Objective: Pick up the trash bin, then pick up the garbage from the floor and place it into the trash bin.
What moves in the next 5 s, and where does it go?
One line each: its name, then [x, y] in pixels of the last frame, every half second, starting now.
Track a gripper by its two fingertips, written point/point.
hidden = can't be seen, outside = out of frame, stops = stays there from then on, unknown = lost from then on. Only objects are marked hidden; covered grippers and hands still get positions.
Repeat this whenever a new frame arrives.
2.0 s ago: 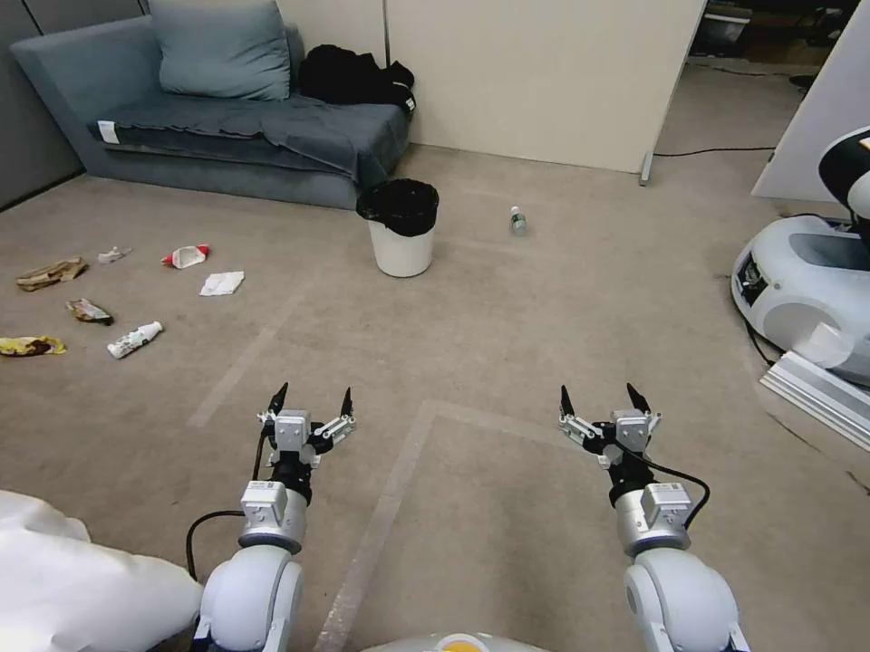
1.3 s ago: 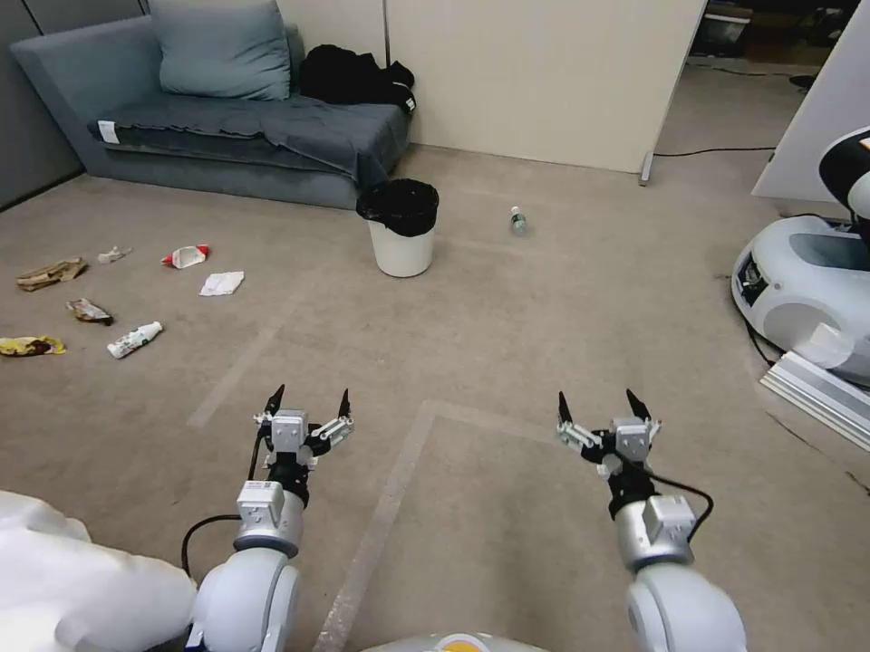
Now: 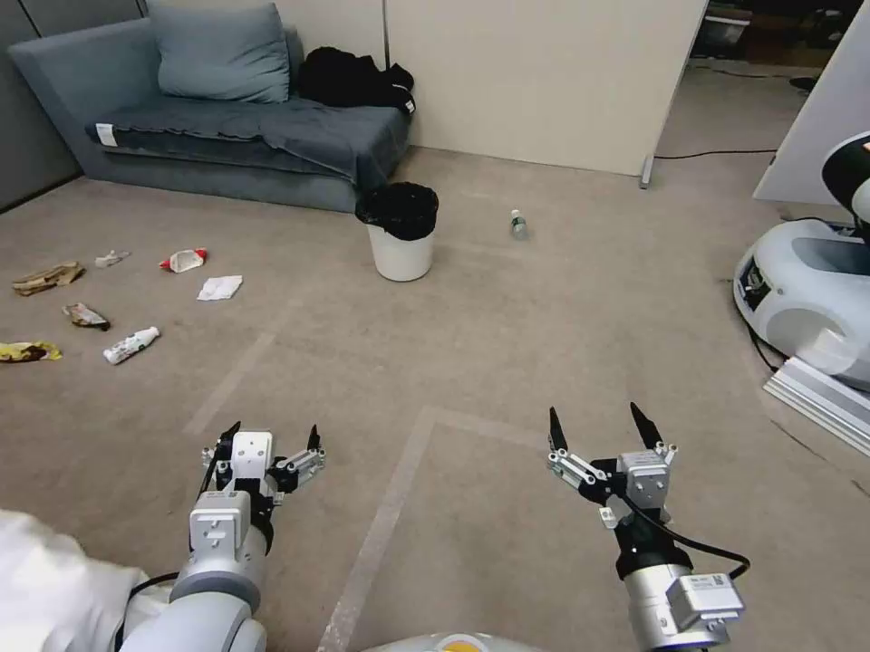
white trash bin with black liner: [398, 231] [396, 243] [394, 255] [394, 274] [391, 299] [386, 337] [377, 381] [370, 428] [367, 445] stops
clear plastic bottle with green label: [518, 225] [521, 235] [525, 244] [531, 259] [537, 280] [547, 310] [554, 342] [563, 376] [567, 389] stops
white paper tissue: [220, 288] [211, 303] [201, 318] [191, 339] [172, 369] [144, 416] [108, 471] [72, 528] [58, 550] stops
robot's left gripper: [239, 426]/[314, 426] [238, 425]/[314, 425] [240, 425]/[315, 425] [240, 424]/[316, 425] [241, 424]/[317, 425] [242, 424]/[317, 425] [243, 423]/[318, 424] [243, 423]/[318, 424] [248, 422]/[322, 422] [276, 396]/[341, 391] [274, 396]/[335, 391]

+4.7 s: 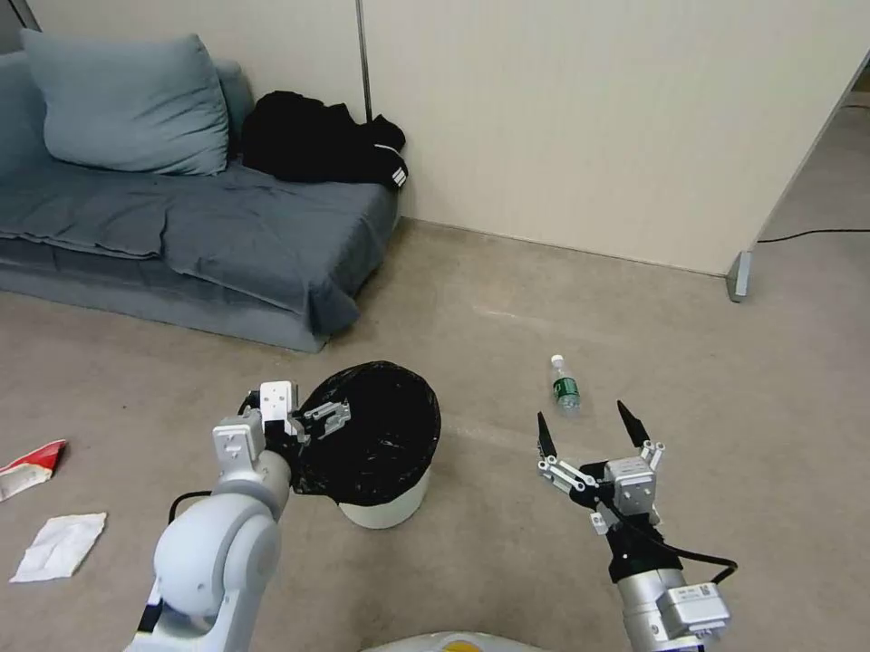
clear plastic bottle with green label: [565, 387] [565, 387] [565, 387] [565, 387] [566, 388] [566, 388] [565, 387] [565, 387] [568, 396] [576, 419] [583, 441]
white paper tissue: [60, 547] [60, 547] [60, 547] [60, 547] [61, 547] [61, 547] [60, 547] [60, 547] [51, 563] [31, 601] [10, 639]
robot's left gripper: [281, 394]/[344, 389] [268, 395]/[328, 390] [283, 409]/[338, 404] [296, 429]/[329, 426] [298, 447]/[304, 446] [298, 458]/[303, 458] [293, 415]/[293, 415] [291, 423]/[292, 423] stops
robot's right gripper: [617, 405]/[541, 417] [615, 408]/[540, 420] [612, 407]/[537, 421] [604, 407]/[530, 421] [604, 407]/[529, 421] [607, 405]/[532, 419] [604, 398]/[527, 413] [589, 397]/[512, 413] [596, 396]/[518, 411] [607, 397]/[529, 409] [611, 397]/[533, 408]

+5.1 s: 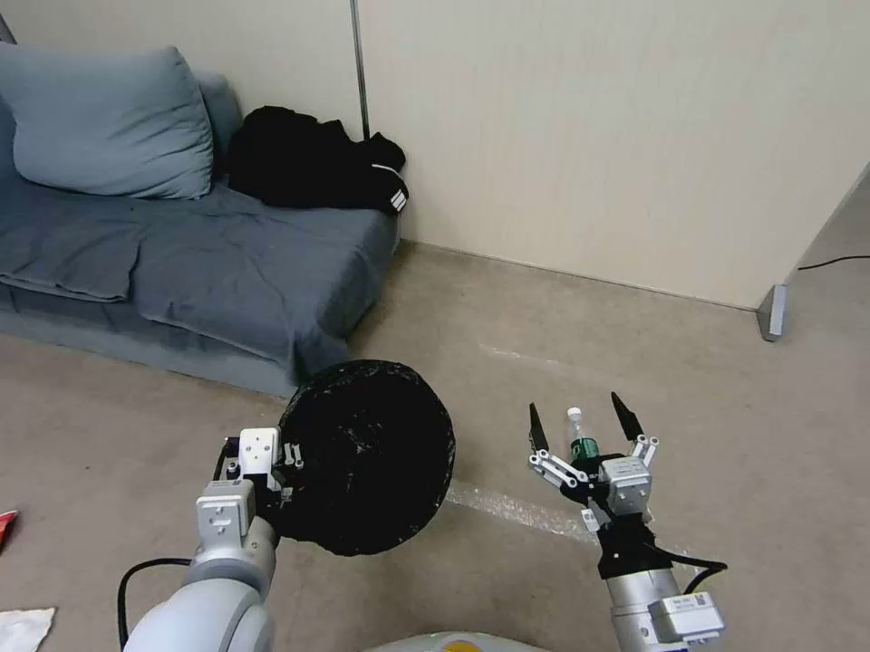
white trash bin with black liner: [363, 456] [364, 463] [367, 461] [367, 463] [368, 462] [369, 463] [370, 463] [369, 465] [369, 464] [372, 465] [376, 470]
clear plastic bottle with green label: [585, 446] [585, 446] [585, 446] [585, 446] [585, 446] [585, 446] [585, 446] [585, 446] [585, 446] [587, 445] [582, 404]
robot's left gripper: [287, 423]/[288, 423] [289, 427]/[289, 427] [292, 426]/[292, 426] [290, 429]/[291, 429] [292, 428]/[293, 428] [293, 427]/[293, 427] [292, 427]/[293, 427] [292, 430]/[293, 430] [293, 427]/[294, 427] [295, 427]/[295, 427] [299, 438]/[300, 438]
robot's right gripper: [613, 396]/[534, 407] [640, 381]/[562, 388] [658, 376]/[589, 375] [643, 396]/[583, 395] [637, 407]/[579, 404] [633, 408]/[577, 408] [618, 420]/[569, 421] [610, 419]/[565, 421] [603, 440]/[562, 441] [599, 443]/[578, 444] [592, 423]/[582, 423]

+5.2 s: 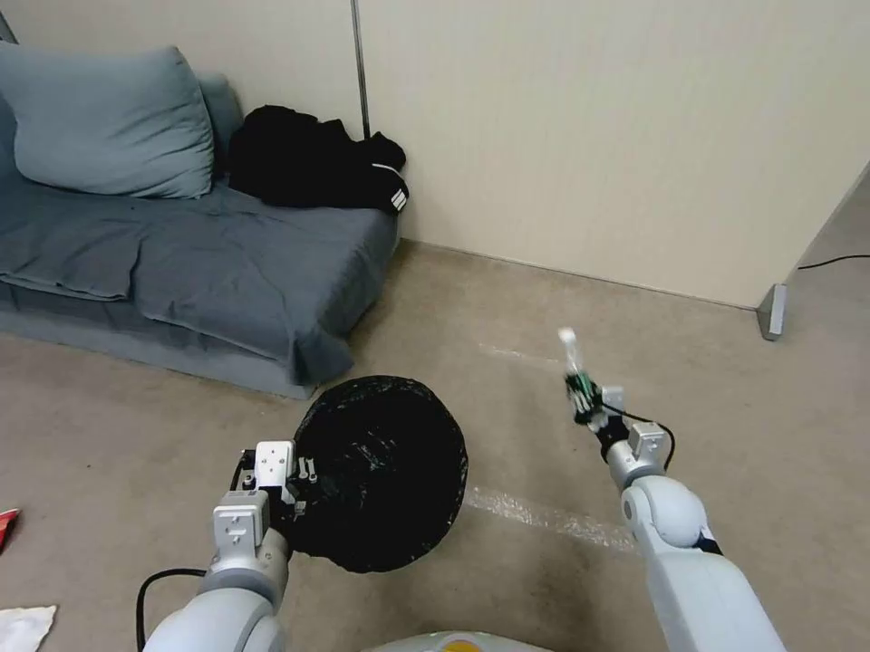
clear plastic bottle with green label: [578, 378] [510, 411] [443, 444] [386, 471] [374, 479] [361, 486] stops
white paper tissue: [5, 647] [5, 647] [5, 647] [5, 647] [5, 647] [5, 647] [12, 639] [64, 584] [128, 523] [223, 456] [298, 416]
robot's right gripper: [582, 380]/[572, 380] [416, 420]/[406, 435] [393, 469]/[384, 483] [401, 455]/[375, 495] [423, 434]/[380, 501] [541, 334]/[471, 371] [584, 375]/[515, 390] [578, 378]/[510, 392] [579, 371]/[511, 385] [580, 367]/[512, 381] [581, 364]/[511, 379]

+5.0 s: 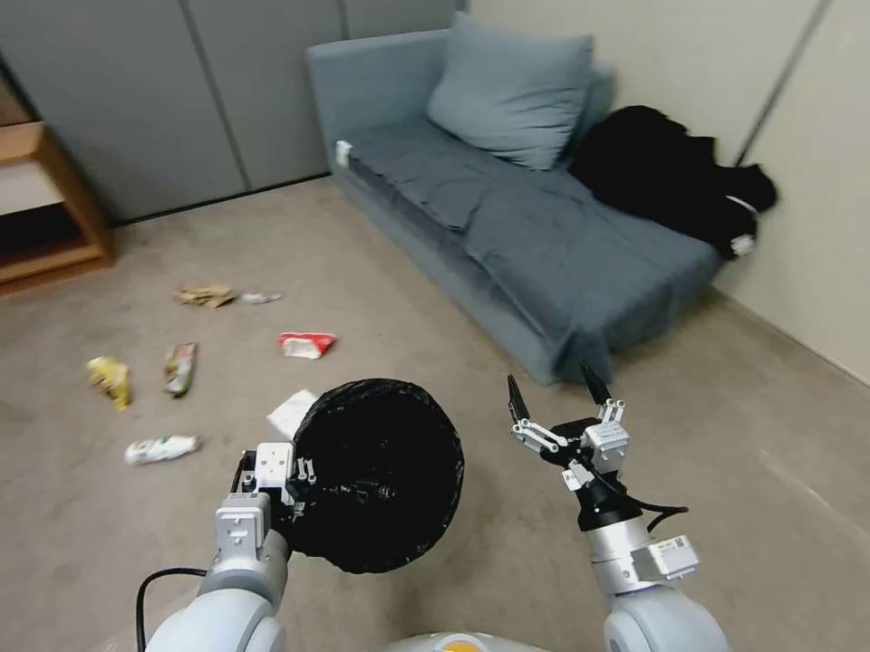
white trash bin with black liner: [375, 475] [376, 474] [377, 475] [378, 476] [379, 474] [379, 474] [378, 470] [377, 477] [376, 480] [372, 485] [369, 493]
clear plastic bottle with green label: [362, 490] [363, 489] [363, 490] [363, 490] [364, 488] [364, 488] [363, 484] [362, 491] [361, 494] [358, 500] [356, 509]
white paper tissue: [298, 416] [382, 394] [451, 390] [504, 390] [504, 390] [506, 418] [513, 474] stops
robot's left gripper: [301, 438]/[301, 438] [302, 437]/[303, 437] [304, 438]/[305, 438] [305, 439]/[306, 439] [305, 436]/[306, 436] [305, 435]/[306, 435] [303, 434]/[304, 434] [302, 441]/[303, 441] [303, 441]/[303, 441] [300, 449]/[301, 449] [299, 458]/[300, 458]
robot's right gripper: [581, 364]/[511, 379] [578, 361]/[509, 376] [573, 365]/[505, 380] [573, 366]/[506, 381] [575, 364]/[509, 379] [576, 365]/[510, 380] [569, 364]/[503, 381] [558, 387]/[497, 401] [543, 437]/[492, 447] [533, 468]/[490, 479] [535, 457]/[493, 467]

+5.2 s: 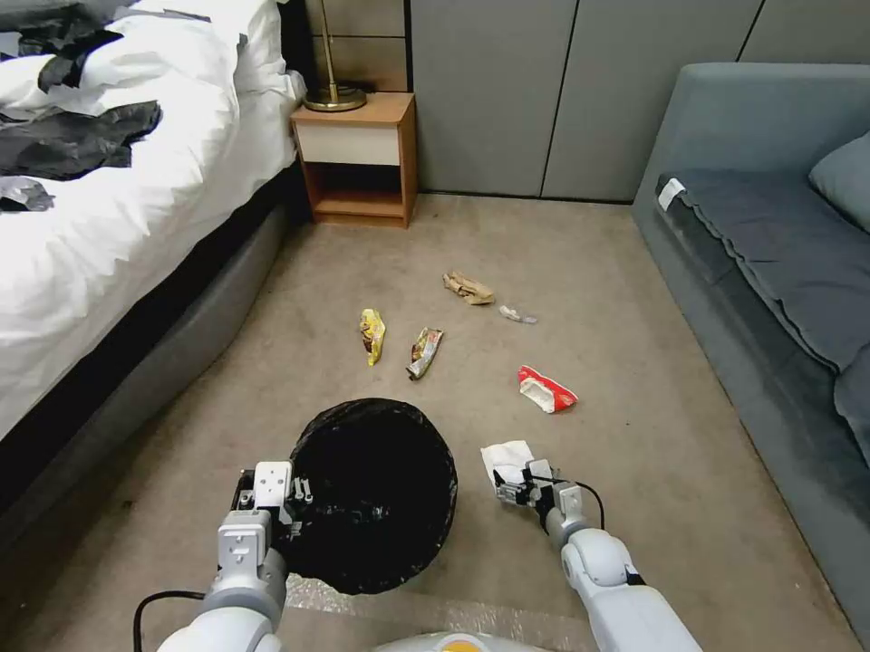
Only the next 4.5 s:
white trash bin with black liner: [368, 496] [368, 497] [371, 499] [375, 497] [378, 496] [381, 496] [383, 496] stops
white paper tissue: [513, 469] [513, 469] [513, 466] [513, 467] [476, 406] [432, 412] [383, 463] [371, 486] [378, 516] [381, 524]
robot's left gripper: [296, 458]/[297, 458] [296, 459]/[297, 459] [299, 459]/[299, 459] [303, 458]/[303, 458] [306, 459]/[306, 459] [309, 457]/[309, 457] [311, 456]/[312, 456] stops
robot's right gripper: [536, 461]/[495, 472] [535, 470]/[500, 478] [524, 468]/[512, 471] [517, 469]/[517, 469] [489, 411]/[489, 411] [411, 418]/[411, 418] [394, 465]/[392, 467] [402, 456]/[376, 492] [413, 446]/[370, 507] [449, 389]/[395, 448]

